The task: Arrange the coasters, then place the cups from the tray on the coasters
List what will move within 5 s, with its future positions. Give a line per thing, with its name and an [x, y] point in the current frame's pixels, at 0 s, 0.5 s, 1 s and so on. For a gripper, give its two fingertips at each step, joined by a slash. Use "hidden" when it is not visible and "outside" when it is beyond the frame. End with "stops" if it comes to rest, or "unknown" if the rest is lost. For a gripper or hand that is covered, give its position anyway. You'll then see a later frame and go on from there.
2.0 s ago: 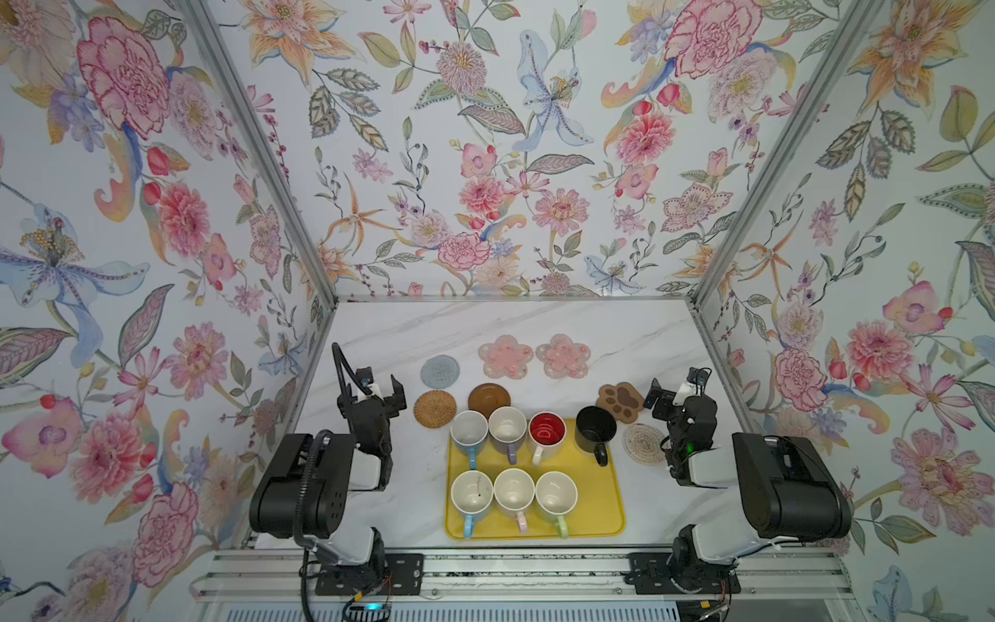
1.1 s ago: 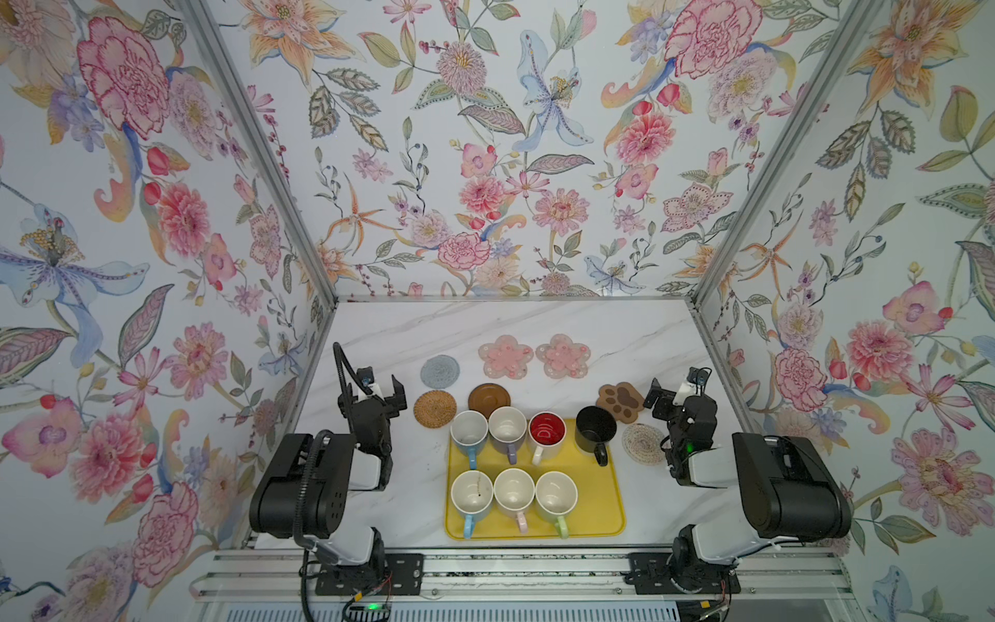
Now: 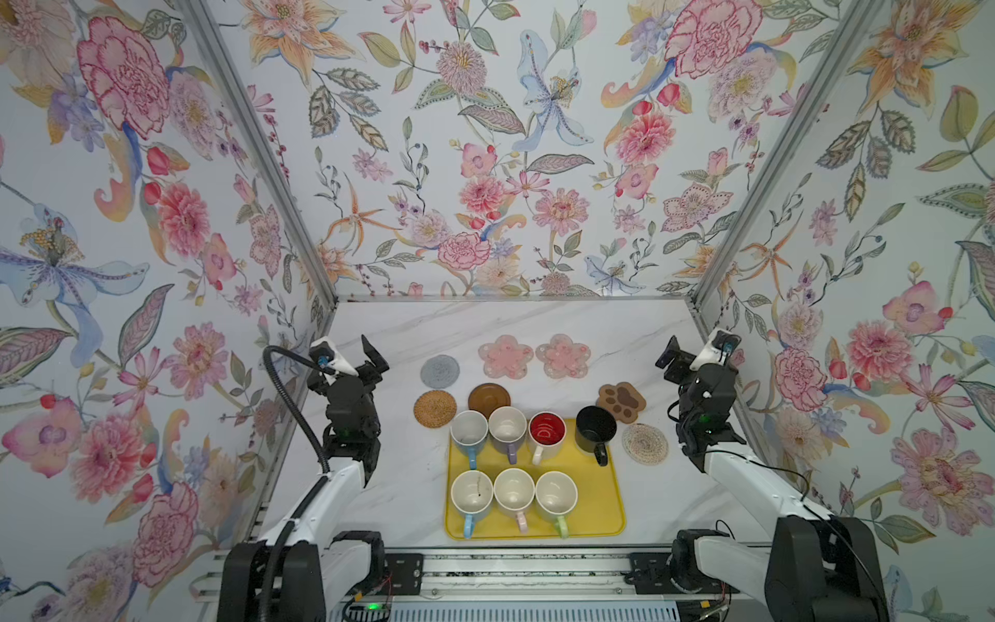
brown paw-shaped coaster: [620, 401] [620, 401] [620, 401] [620, 401] [620, 401] [620, 401] [619, 400] [620, 393] [625, 380] [634, 379] [634, 379]
left gripper: [317, 345]/[362, 334] [330, 373]/[375, 364] [351, 379]/[390, 370] stops
right gripper: [673, 336]/[718, 345] [670, 362]/[698, 379] [625, 400]/[637, 409] [622, 411]/[636, 423] [623, 412]/[636, 426] [621, 413]/[634, 427] [618, 413]/[632, 427] [613, 405]/[627, 419] [606, 378]/[620, 392] [633, 378]/[647, 392] [636, 389]/[650, 401]

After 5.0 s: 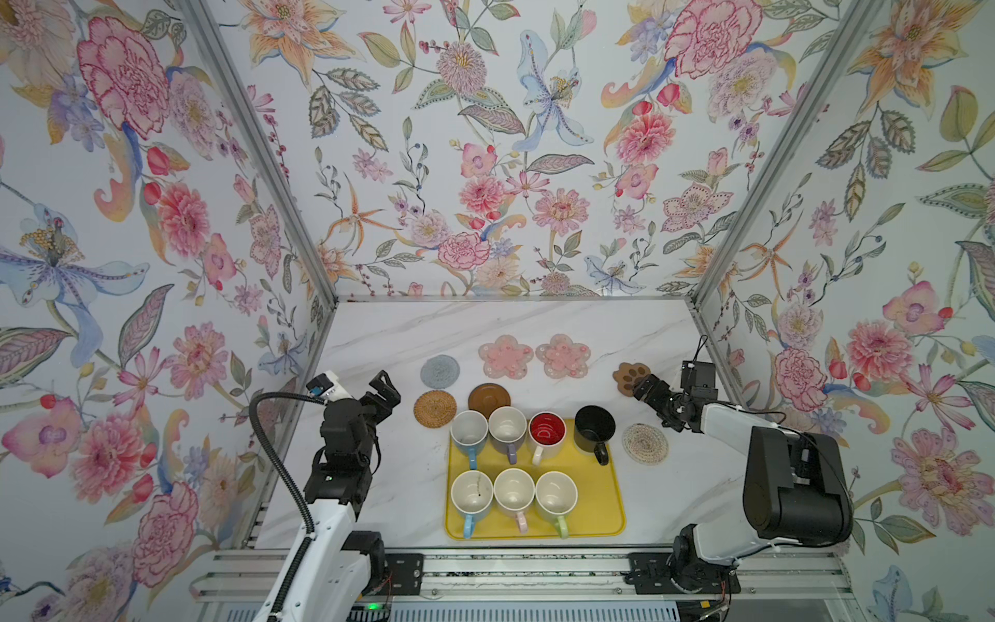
brown paw-shaped coaster: [634, 379] [634, 379] [627, 370] [626, 370] [625, 370] [624, 369] [622, 368] [621, 366] [620, 365] stops
right gripper: [636, 389]/[650, 401] [631, 381]/[645, 395] [614, 376]/[628, 389] [625, 376]/[638, 388] [629, 375]/[640, 386] [623, 371]/[630, 384] [616, 368]/[620, 382] [611, 365]/[613, 381] [608, 365]/[609, 381] [605, 362]/[606, 379] [604, 356]/[606, 371]

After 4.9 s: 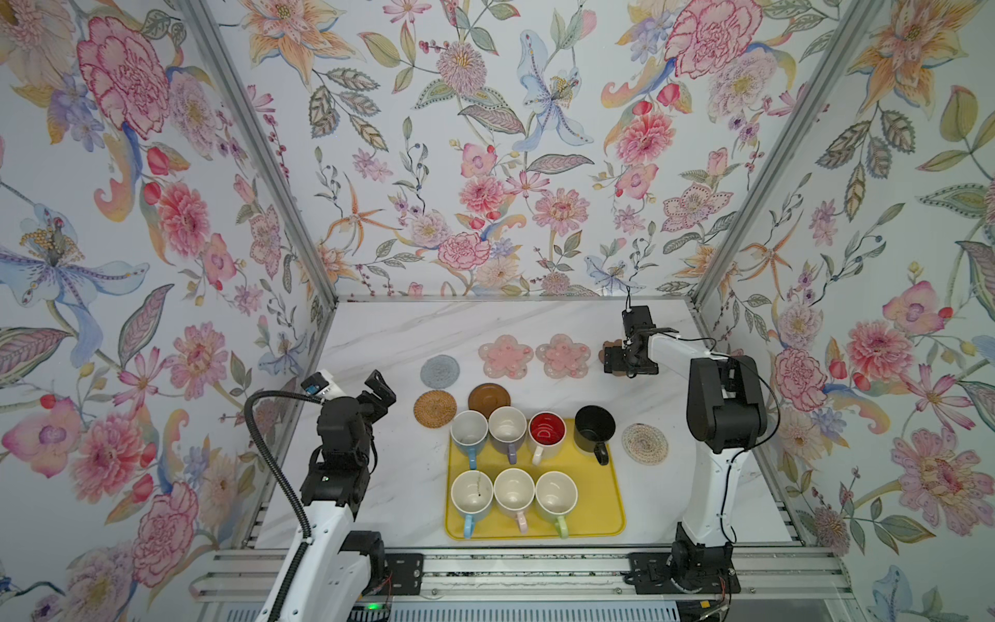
left gripper: [339, 378]/[376, 370] [339, 378]/[376, 370] [339, 378]/[376, 370] [361, 373]/[386, 369] [392, 369]/[406, 362] [418, 365]/[433, 360] [425, 373]/[443, 363] [428, 378]/[446, 367] [430, 382]/[448, 371] stops
right gripper: [605, 356]/[606, 372] [602, 354]/[604, 370] [600, 353]/[602, 370] [621, 333]/[618, 354] [635, 361]/[628, 384] [643, 369]/[635, 392] stops

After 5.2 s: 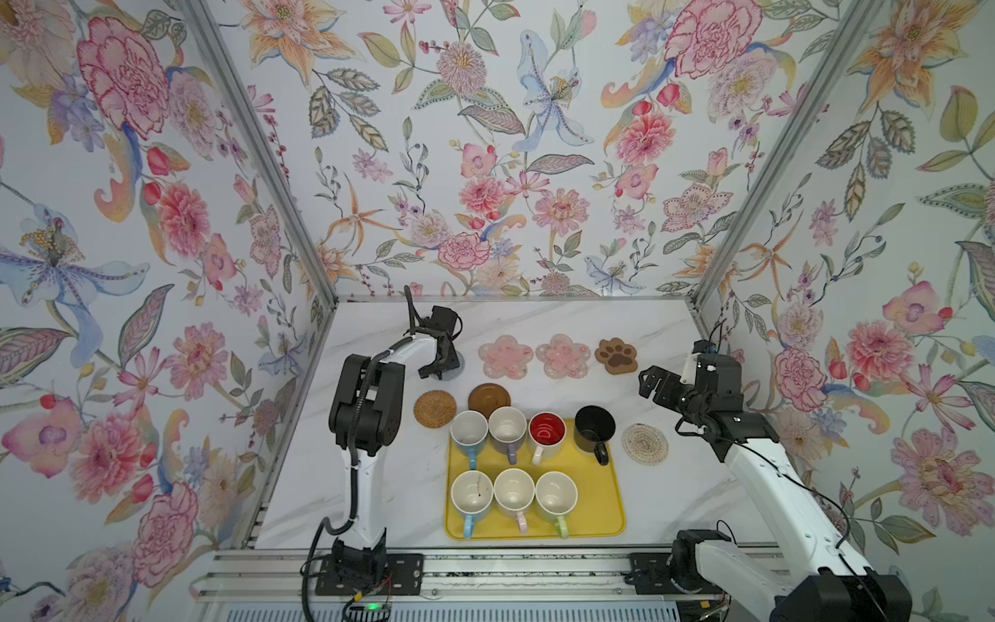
left gripper: [438, 378]/[456, 367] [443, 372]/[460, 361] [449, 372]/[467, 361] [451, 370]/[471, 360] [474, 363]/[495, 353] [492, 378]/[514, 369] [502, 384]/[524, 376] [504, 384]/[528, 375] [505, 380]/[530, 371] [489, 372]/[514, 362] [463, 360]/[485, 349]

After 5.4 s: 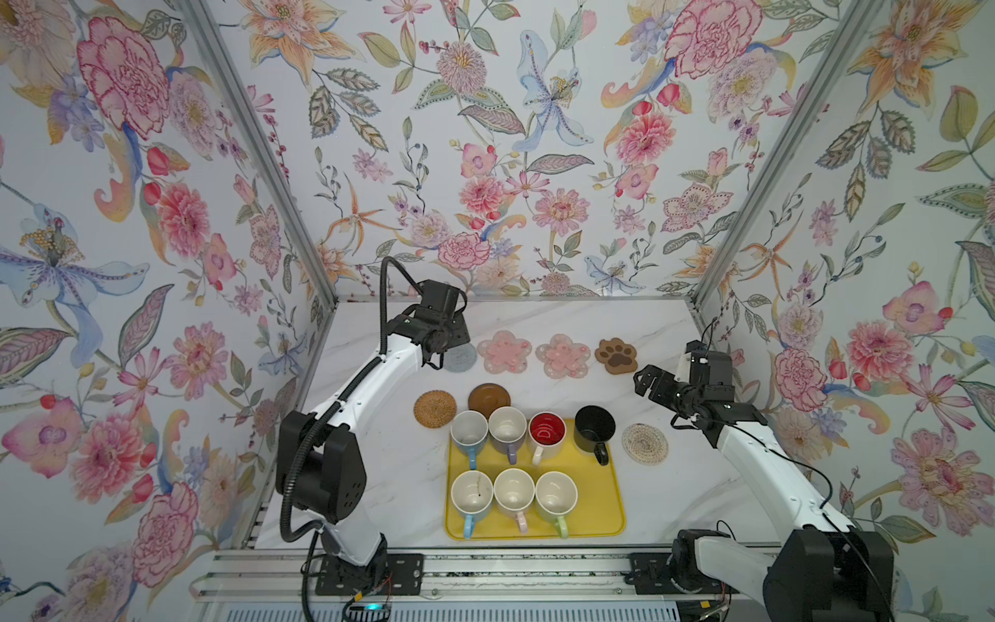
left gripper: [443, 351]/[465, 339] [434, 381]/[456, 371] [453, 391]/[476, 382] [466, 397]/[489, 387] [469, 397]/[492, 388] [472, 396]/[495, 387] [481, 393]/[504, 384] [486, 389]/[511, 379] [474, 361]/[496, 353] [424, 396]/[443, 389] [410, 419]/[430, 408]

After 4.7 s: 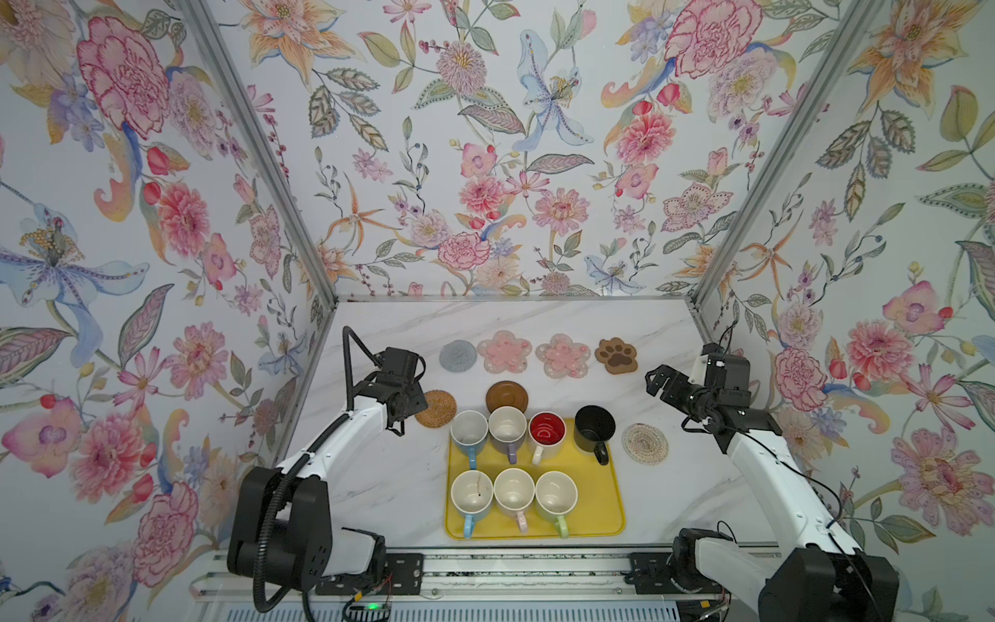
tan woven round coaster: [435, 409] [435, 409] [435, 409] [439, 405] [442, 400] [448, 396] [458, 395] stops
left gripper: [406, 412]/[424, 404] [412, 423]/[432, 411] [418, 425]/[438, 411] [423, 420]/[443, 406] [428, 415]/[448, 402] [435, 410]/[455, 398] [442, 409]/[463, 396] [446, 406]/[466, 393] [441, 387]/[461, 374] [416, 350]/[437, 337] [396, 351]/[423, 342]
right gripper: [653, 369]/[647, 390] [653, 370]/[645, 392] [653, 370]/[645, 392] [653, 371]/[645, 393] [653, 372]/[645, 393] [655, 372]/[647, 393] [655, 372]/[648, 394] [656, 374]/[649, 395] [656, 376]/[650, 398] [653, 386]/[646, 407] [648, 397]/[641, 415]

